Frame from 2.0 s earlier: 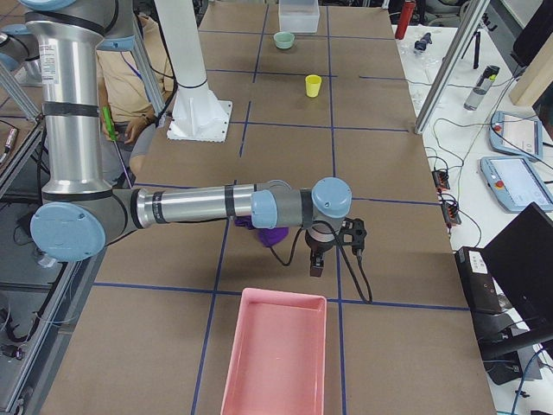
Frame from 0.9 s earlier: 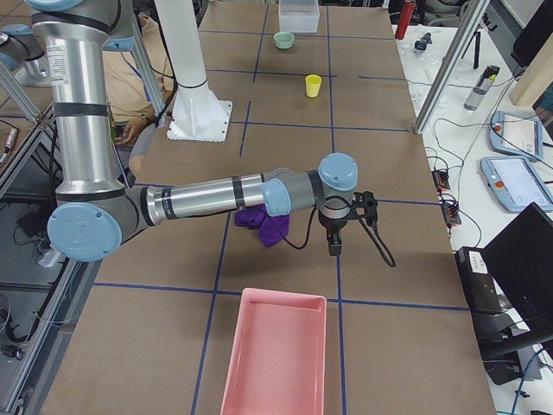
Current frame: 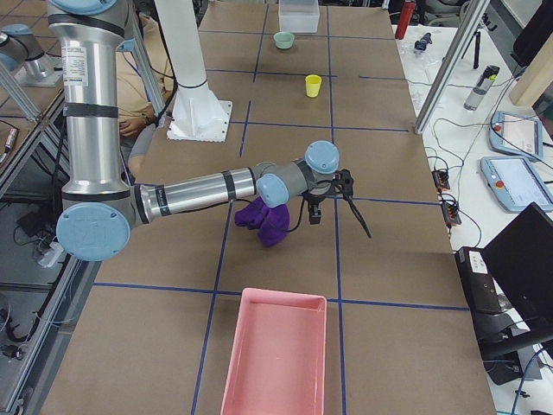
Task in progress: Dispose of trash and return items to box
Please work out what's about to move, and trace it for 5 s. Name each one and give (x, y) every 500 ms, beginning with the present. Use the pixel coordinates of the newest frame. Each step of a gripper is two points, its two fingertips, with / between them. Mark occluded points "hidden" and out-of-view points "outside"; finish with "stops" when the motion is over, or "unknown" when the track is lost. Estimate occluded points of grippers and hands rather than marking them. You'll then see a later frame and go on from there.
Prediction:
robot's left gripper: outside outside outside (308, 9)/(303, 10) (309, 36)/(305, 36) (319, 56)/(317, 61) (317, 67)/(315, 74) (314, 70)/(312, 76) (312, 72)/(311, 79) (312, 77)/(311, 82) (313, 77)/(313, 77)
robot's right gripper: (309, 194)/(312, 219) (293, 188)/(290, 211) (286, 191)/(281, 213) (295, 186)/(290, 209) (299, 184)/(293, 208) (302, 184)/(296, 208) stops

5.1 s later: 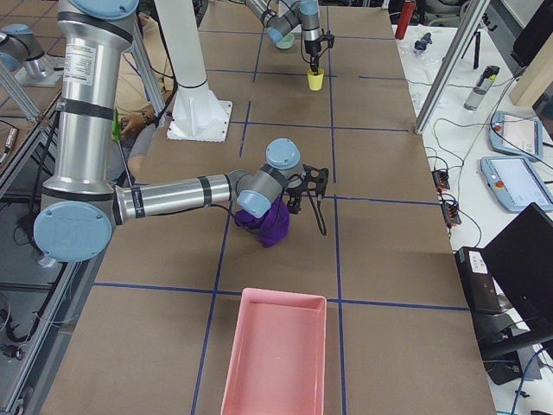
yellow cup: (315, 80) (311, 52) (307, 24) (304, 1) (305, 4) (305, 7) (302, 13) (302, 17) stops
robot's left gripper: (315, 73)/(315, 74) (323, 34)/(322, 34) outside outside outside (305, 1)/(305, 2) (303, 6)/(302, 6) (302, 7)/(299, 8) (308, 2)/(302, 5) outside outside
robot's right gripper: (304, 185)/(298, 209) (304, 183)/(298, 207) (306, 184)/(300, 209) (306, 186)/(302, 211) (306, 186)/(302, 210) (306, 185)/(302, 210) (306, 185)/(302, 210) (306, 186)/(302, 211) (306, 186)/(302, 210) (305, 183)/(300, 207) (291, 182)/(285, 204)

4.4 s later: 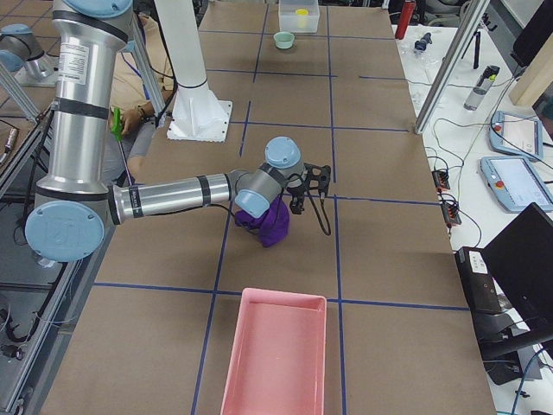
purple cloth: (264, 222) (264, 222) (264, 222) (264, 222) (264, 222) (264, 222) (270, 223) (292, 224) (296, 252) (290, 299) (284, 345)
robot's left gripper: outside outside outside outside outside outside outside/(317, 1) (313, 9)/(310, 16) (296, 25)/(293, 33) (293, 27)/(290, 35) (288, 28)/(285, 36)
robot's right gripper: (306, 184)/(301, 209) (294, 180)/(287, 203) (282, 189)/(275, 211) (274, 195)/(267, 216) (274, 197)/(267, 218) (268, 205)/(262, 224) (270, 210)/(268, 216) (289, 201)/(289, 202) (304, 225)/(304, 226) (295, 278)/(295, 279) (285, 324)/(284, 330)

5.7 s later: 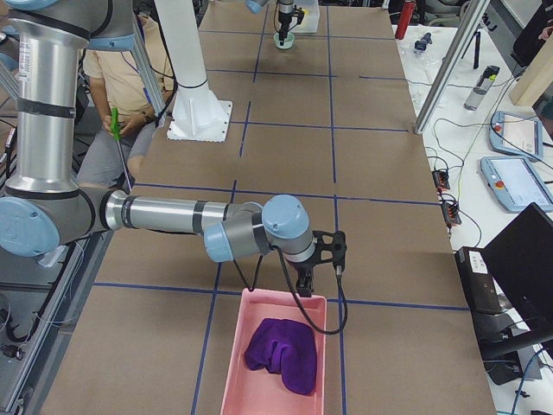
pale green bowl: (283, 40) (287, 40) (289, 40) hidden hidden hidden hidden (304, 10) stops
robot's left gripper: (282, 34)/(279, 41) (282, 39)/(279, 44) (287, 39)/(287, 39) (305, 13)/(305, 14) outside outside outside outside outside outside (315, 1)/(311, 8)
robot's right gripper: (312, 255)/(310, 287) (309, 207)/(306, 233) (305, 200)/(301, 226) (302, 199)/(298, 225) (301, 198)/(298, 224) (300, 197)/(298, 222) (300, 196)/(298, 221) (300, 196)/(298, 221) (300, 196)/(297, 221) (306, 212)/(302, 238) (302, 232)/(303, 259)

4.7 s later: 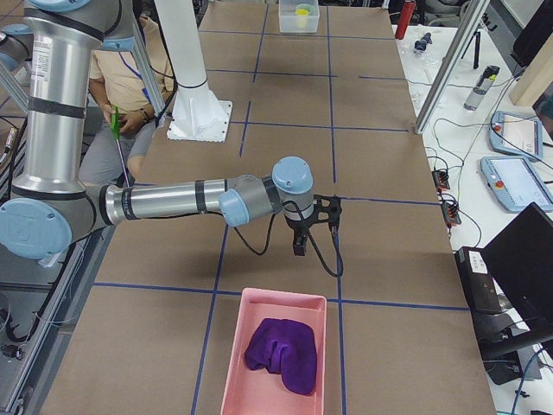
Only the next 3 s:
robot's left gripper: outside (310, 6)/(306, 11) (315, 12)/(311, 16) (316, 9)/(311, 14) outside/(318, 1) stops
robot's right gripper: (306, 222)/(303, 249) (303, 233)/(306, 260) (303, 232)/(307, 259) (301, 234)/(305, 260) (303, 242)/(308, 268) stops

